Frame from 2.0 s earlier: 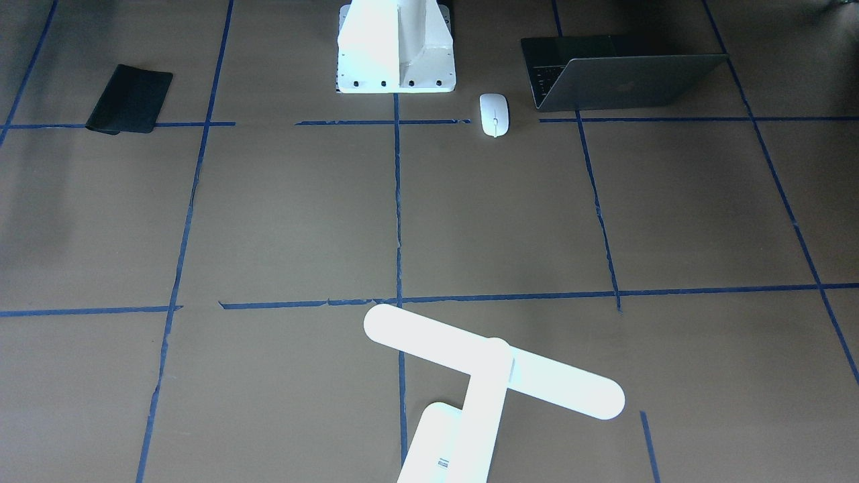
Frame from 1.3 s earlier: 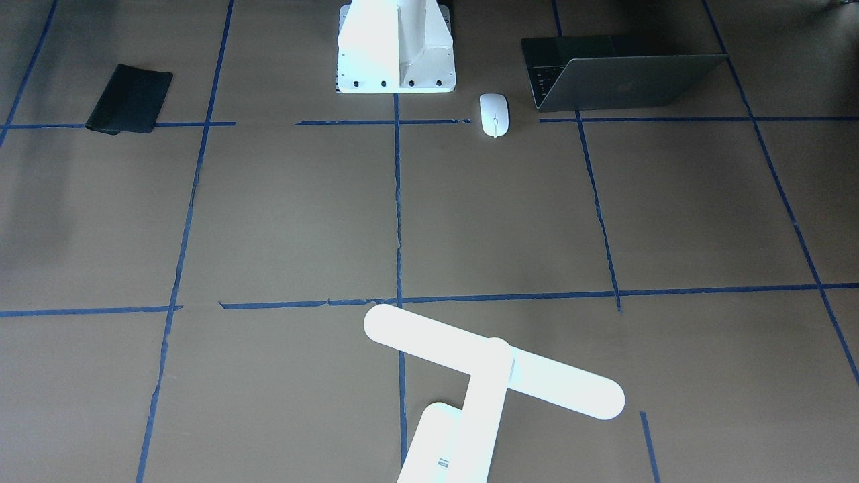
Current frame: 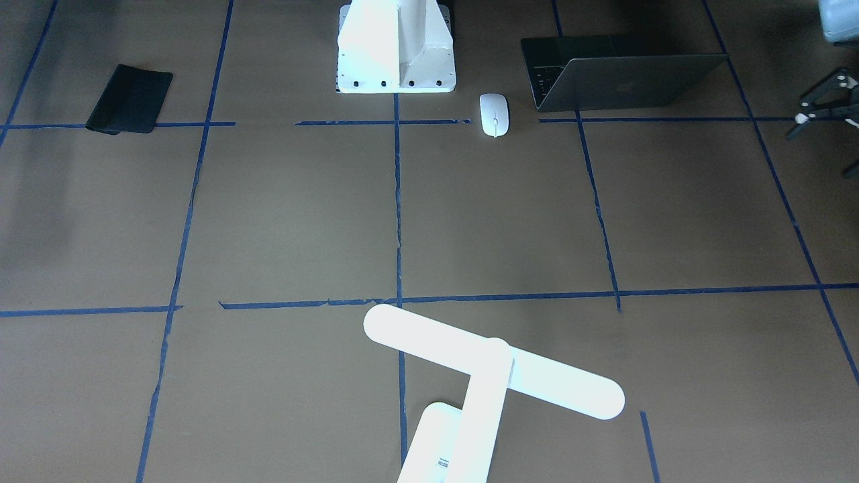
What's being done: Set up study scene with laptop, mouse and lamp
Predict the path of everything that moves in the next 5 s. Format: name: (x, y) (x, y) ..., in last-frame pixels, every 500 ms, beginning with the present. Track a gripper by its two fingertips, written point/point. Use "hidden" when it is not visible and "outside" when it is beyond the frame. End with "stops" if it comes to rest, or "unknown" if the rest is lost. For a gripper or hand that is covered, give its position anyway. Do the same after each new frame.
grey open laptop: (613, 74) (613, 74) (613, 74) (613, 74) (613, 74) (610, 75) (599, 80) (610, 104) (610, 134) (577, 181) (545, 228)
robot's left gripper: (841, 173)/(789, 138) (716, 130)/(683, 86) (651, 86)/(636, 40) (663, 88)/(652, 45) (661, 93)/(651, 54) (650, 81)/(649, 74) (641, 78)/(640, 75) (642, 87)/(641, 85) (651, 118)/(651, 116) (641, 190)/(641, 187) (598, 246)/(598, 243)

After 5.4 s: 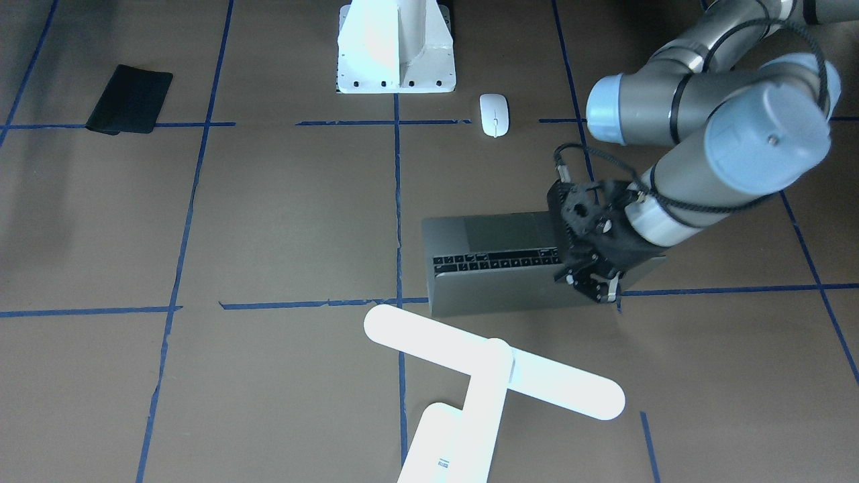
grey open laptop: (521, 263) (510, 273) (499, 282) stops
black mouse pad: (130, 99) (130, 99) (130, 99) (130, 99) (130, 99) (130, 99) (130, 99) (130, 99) (130, 99) (138, 102) (151, 106)
robot's left gripper: (560, 280)/(559, 276) (534, 328)/(533, 322) (551, 335)/(543, 293) (635, 279)/(607, 222) (740, 231)/(687, 193) outside/(829, 184) outside stops
robot's right gripper: outside outside outside outside outside outside outside (67, 115)/(23, 115) (105, 117)/(66, 115) (111, 111)/(77, 109) (103, 113)/(94, 113)

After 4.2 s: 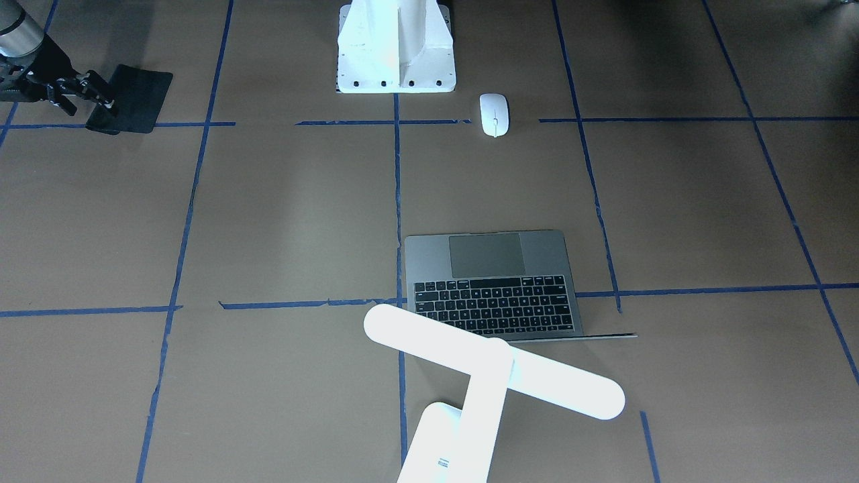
black mouse pad: (130, 99) (143, 104) (156, 108) (169, 113) (242, 168) (317, 223) (370, 266) (374, 279) (369, 282) stops
robot's left gripper: outside outside outside outside outside outside outside outside outside outside (816, 156)/(764, 133)
robot's right gripper: (112, 113)/(74, 111) (110, 112)/(79, 110) (103, 112)/(102, 112) (137, 121)/(137, 121) (194, 163)/(193, 163) (301, 241)/(300, 241) (354, 278)/(354, 278) (355, 291)/(354, 291) (336, 297)/(320, 295) (269, 302)/(225, 301) (140, 275)/(89, 283)

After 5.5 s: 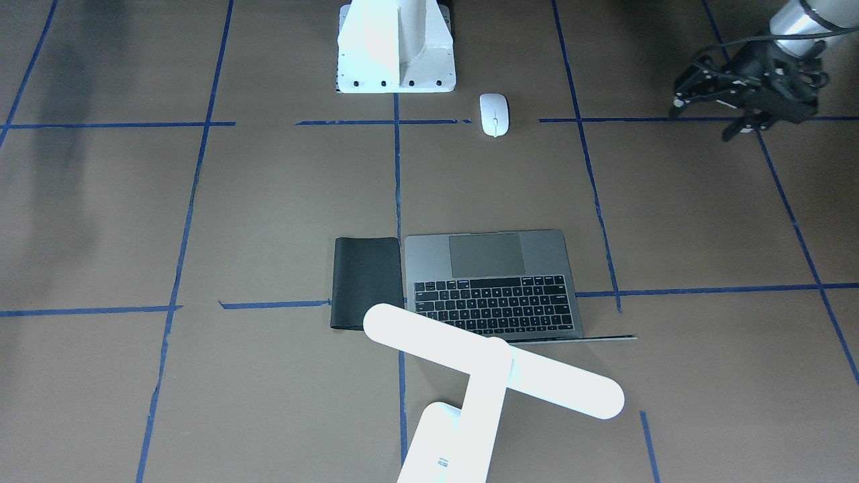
white computer mouse: (494, 114) (494, 114) (494, 114) (494, 114) (494, 114) (490, 118) (455, 157) (402, 216) (349, 275) (347, 283) (348, 289)
robot's left gripper: (718, 137)/(669, 118) (625, 133)/(581, 120) (541, 110)/(502, 101) (513, 105)/(475, 99) (511, 108)/(475, 103) (505, 113)/(479, 109) (473, 127)/(444, 123) (408, 193)/(377, 192) (366, 262)/(334, 262) (369, 274)/(326, 273) (394, 275)/(344, 272)

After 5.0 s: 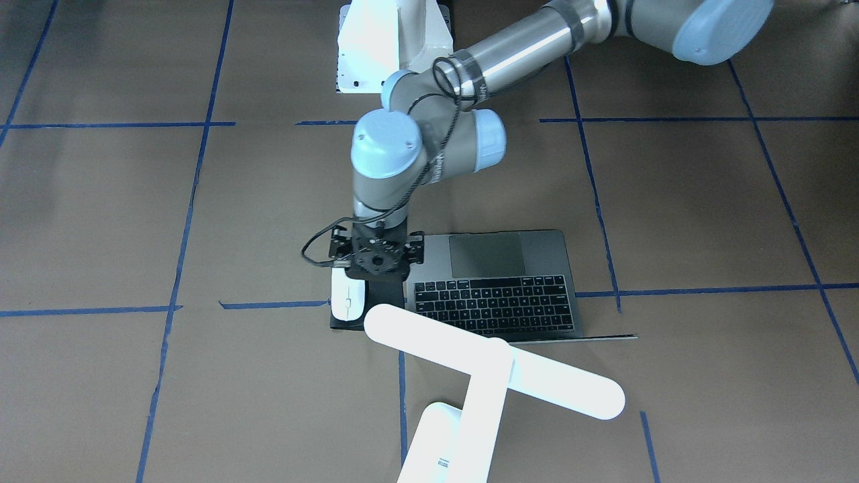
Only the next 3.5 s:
robot's left gripper: (399, 272)/(349, 269) (487, 211)/(438, 202) (648, 195)/(596, 181) (832, 180)/(774, 165) outside/(844, 129) stops

